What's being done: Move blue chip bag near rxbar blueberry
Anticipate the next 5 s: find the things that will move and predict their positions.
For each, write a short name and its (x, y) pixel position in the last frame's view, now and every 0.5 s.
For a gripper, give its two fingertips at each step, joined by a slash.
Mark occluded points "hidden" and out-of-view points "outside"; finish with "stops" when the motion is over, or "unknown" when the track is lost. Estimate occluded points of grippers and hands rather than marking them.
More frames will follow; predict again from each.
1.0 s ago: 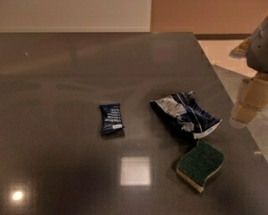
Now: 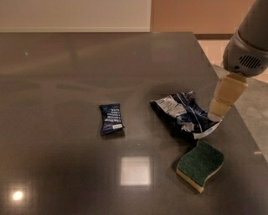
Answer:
blue chip bag: (185, 115) (185, 115) (185, 115) (184, 110) (183, 104) (176, 99) (158, 95) (145, 94) (135, 94) (131, 96) (130, 99)
robot gripper: (213, 119)/(224, 65) (199, 120)/(211, 76) (188, 122)/(200, 87) (188, 115)/(196, 92) (187, 109)/(191, 97) (182, 103)/(183, 99) (165, 98)/(167, 94) (153, 96)/(155, 93) (143, 96)/(144, 92) (139, 97)/(141, 92) (137, 100)/(142, 91)

